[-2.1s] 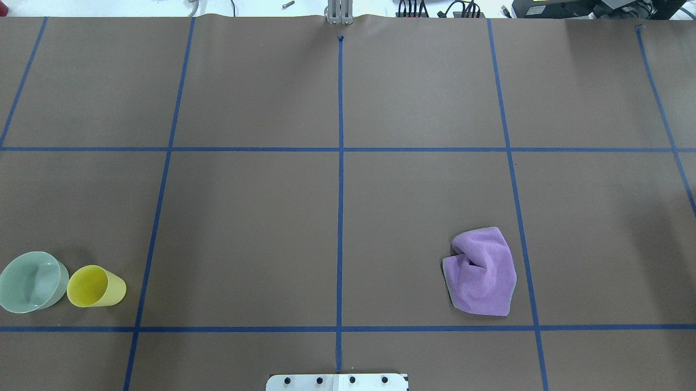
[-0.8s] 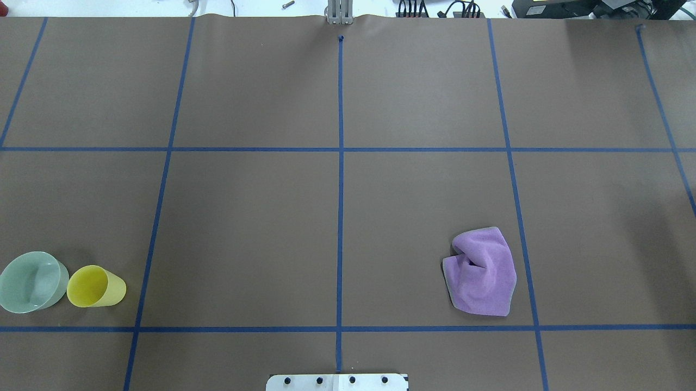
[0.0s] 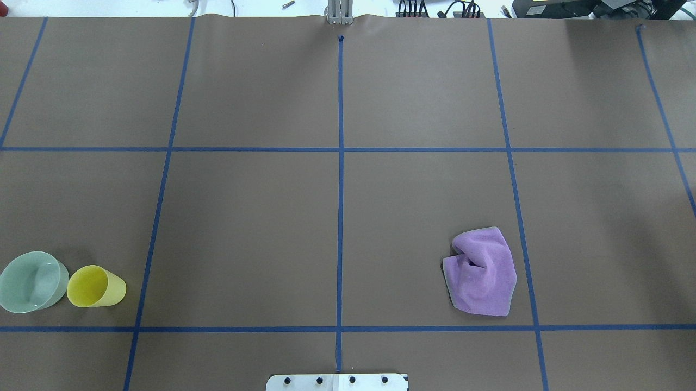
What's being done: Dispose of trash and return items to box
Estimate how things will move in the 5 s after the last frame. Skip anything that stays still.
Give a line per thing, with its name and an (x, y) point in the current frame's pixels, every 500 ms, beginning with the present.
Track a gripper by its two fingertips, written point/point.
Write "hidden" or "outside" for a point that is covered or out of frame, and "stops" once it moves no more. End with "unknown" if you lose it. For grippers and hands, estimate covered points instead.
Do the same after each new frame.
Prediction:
yellow cup: (96, 287) (96, 287) (96, 287) (96, 287) (96, 287) (96, 287) (96, 287) (92, 289) (60, 280) (17, 264) hidden
left gripper: outside outside outside (16, 213)/(14, 222) (90, 256)/(88, 265) (88, 274)/(85, 283) (85, 285)/(83, 293) (76, 282)/(73, 291) (67, 282)/(64, 291) outside outside

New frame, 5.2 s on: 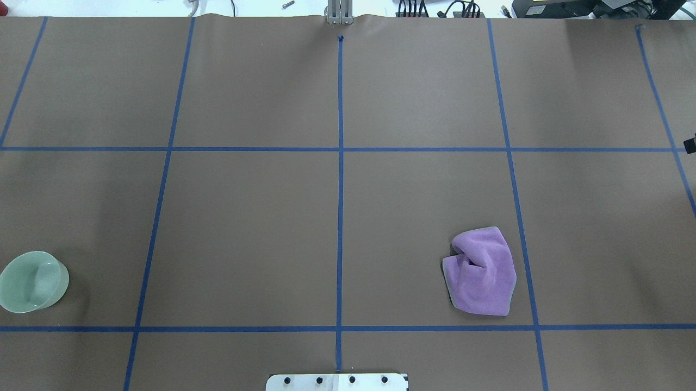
left gripper: outside outside outside outside outside outside outside outside (14, 250)/(12, 258) (20, 256)/(18, 264) (27, 262)/(24, 271)

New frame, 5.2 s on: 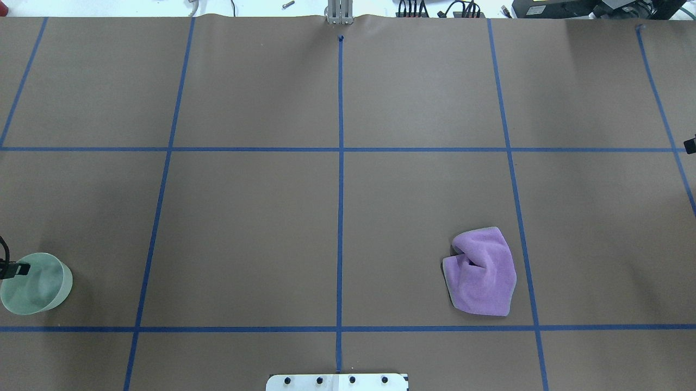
pale green bowl: (36, 283) (35, 273) (2, 252) hidden hidden hidden hidden hidden hidden hidden hidden
right gripper: (684, 142)/(687, 153) (684, 142)/(687, 153) (684, 142)/(687, 153) (683, 143)/(686, 154) (681, 143)/(684, 154) (679, 142)/(683, 153) (677, 142)/(681, 152) (673, 141)/(676, 152) (665, 141)/(669, 151) (658, 140)/(661, 151) (585, 167)/(585, 179)

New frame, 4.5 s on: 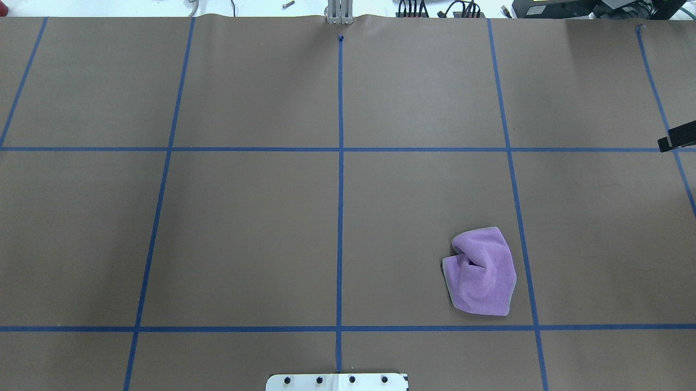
purple cloth: (481, 273) (481, 273) (481, 273) (481, 272) (481, 271) (481, 250) (536, 202) hidden hidden hidden hidden
right gripper: (658, 140)/(661, 151) (585, 167)/(585, 179) (507, 223)/(505, 236) (486, 241)/(485, 253) (466, 258)/(464, 270) (482, 233)/(481, 245) (549, 173)/(550, 187) outside outside outside outside

